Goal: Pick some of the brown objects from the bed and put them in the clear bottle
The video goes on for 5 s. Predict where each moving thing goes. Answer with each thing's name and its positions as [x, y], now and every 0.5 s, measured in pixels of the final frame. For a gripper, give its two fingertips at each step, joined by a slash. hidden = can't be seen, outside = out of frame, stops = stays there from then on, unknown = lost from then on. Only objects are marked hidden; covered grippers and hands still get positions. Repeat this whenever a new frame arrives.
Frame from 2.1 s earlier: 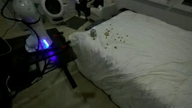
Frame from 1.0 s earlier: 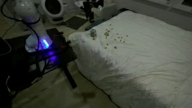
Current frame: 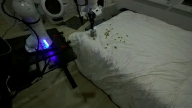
gripper: [93, 29]/[93, 23] [95, 32]/[96, 25] [95, 34]/[96, 28] [95, 37]/[96, 32] [94, 37]/[96, 32] [93, 38]/[95, 33] [95, 39]/[98, 34] [93, 40]/[97, 36] [93, 39]/[97, 36] [92, 40]/[96, 37] [93, 40]/[95, 38]

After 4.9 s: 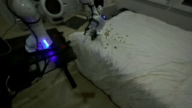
small brown piece: [94, 39] [94, 39] [94, 40] [95, 37] [98, 33] [97, 31] [96, 29] [95, 27] [93, 27] [93, 27] [93, 31]
gripper: [92, 40]/[95, 38] [94, 40]/[94, 40] [94, 41]/[94, 40] [95, 38]/[95, 38] [98, 33]/[98, 33] [99, 32]/[99, 32] [98, 28]/[98, 28] [95, 28]/[95, 27] [93, 27]/[93, 27] [92, 28]/[92, 28] [92, 29]/[93, 27]

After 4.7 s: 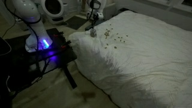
small brown piece: [92, 28] [93, 35] stops
gripper: [92, 28]/[93, 28] [92, 29]/[94, 27] [94, 28]/[96, 25] [100, 28]/[102, 25] [104, 30]/[105, 26] [107, 32]/[106, 28] [109, 33]/[108, 29] [109, 34]/[107, 30] [108, 36]/[107, 32] [109, 37]/[107, 33] [109, 36]/[108, 34]

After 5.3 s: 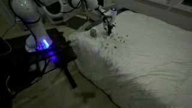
small brown piece: [108, 35] [108, 33] [109, 30] [106, 29] [101, 29] [98, 27] [96, 26] [94, 26] [93, 27] [93, 28] [93, 29]
gripper: [109, 35]/[109, 34] [109, 34]/[109, 33] [108, 32]/[108, 31] [106, 30]/[106, 30] [102, 30]/[101, 30] [98, 28]/[98, 28] [96, 26]/[96, 26] [94, 27]/[94, 26] [93, 28]/[93, 27] stops

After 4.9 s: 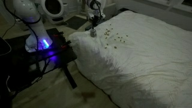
small brown piece: [93, 29] [93, 29] [94, 29] [93, 35] stops
gripper: [93, 29]/[93, 29] [93, 29]/[93, 29] [94, 30]/[94, 29] [95, 30]/[93, 28] [94, 29]/[94, 29] [94, 29]/[94, 29] [95, 28]/[95, 28] [98, 25]/[98, 25] [105, 24]/[105, 24] [106, 27]/[106, 26] [108, 29]/[106, 26]

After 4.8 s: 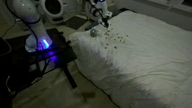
gripper: [107, 28]/[106, 26] [109, 30]/[106, 26] [108, 33]/[106, 29] [108, 34]/[106, 30] [108, 34]/[106, 31] [107, 34]/[106, 32] [106, 35]/[106, 31] [106, 35]/[106, 33] [107, 33]/[107, 33] [107, 32]/[107, 32] [107, 30]/[107, 30]

